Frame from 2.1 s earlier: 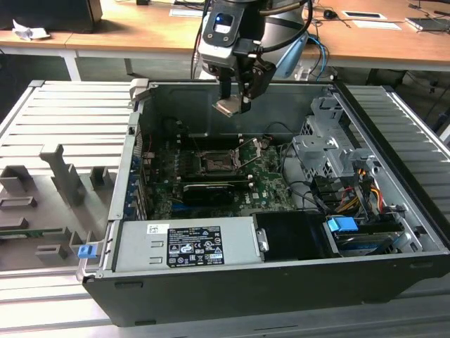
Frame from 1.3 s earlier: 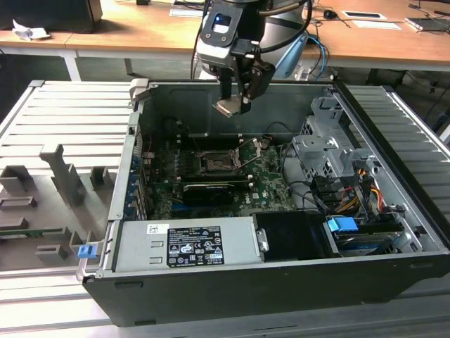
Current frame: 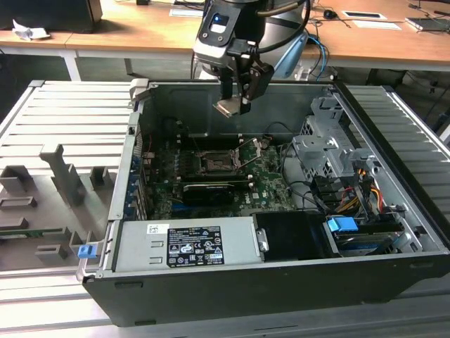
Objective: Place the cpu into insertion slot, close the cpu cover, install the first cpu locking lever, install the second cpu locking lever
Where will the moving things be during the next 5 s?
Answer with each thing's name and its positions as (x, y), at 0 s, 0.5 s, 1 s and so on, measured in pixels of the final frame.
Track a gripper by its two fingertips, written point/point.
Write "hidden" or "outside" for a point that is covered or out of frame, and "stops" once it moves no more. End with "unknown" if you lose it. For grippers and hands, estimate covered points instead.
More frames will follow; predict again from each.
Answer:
silver cpu chip: (229, 106) (229, 106) (229, 108) (229, 110) (228, 112) (228, 114) (227, 116) (226, 118) (226, 119) stops
gripper: (243, 114)/(228, 101) (242, 114)/(229, 101) (242, 116)/(230, 102) (241, 120)/(229, 106) (240, 122)/(230, 108) (240, 123)/(231, 109) (239, 125)/(231, 110) (238, 127)/(230, 112) (238, 129)/(230, 114) stops

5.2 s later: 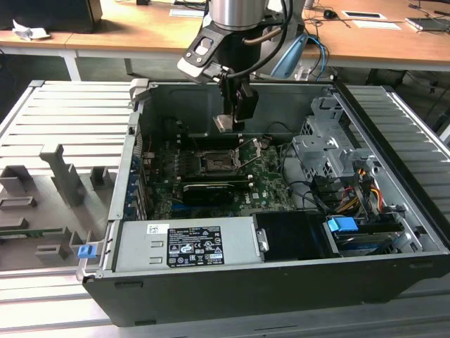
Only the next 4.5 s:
silver cpu chip: (225, 123) (225, 124) (225, 125) (225, 126) (225, 129) (224, 131) (224, 134) (224, 136) stops
gripper: (237, 132)/(229, 117) (237, 133)/(229, 118) (237, 133)/(229, 119) (237, 135)/(229, 120) (235, 139)/(230, 124) (235, 143)/(230, 128) (234, 145)/(230, 130) stops

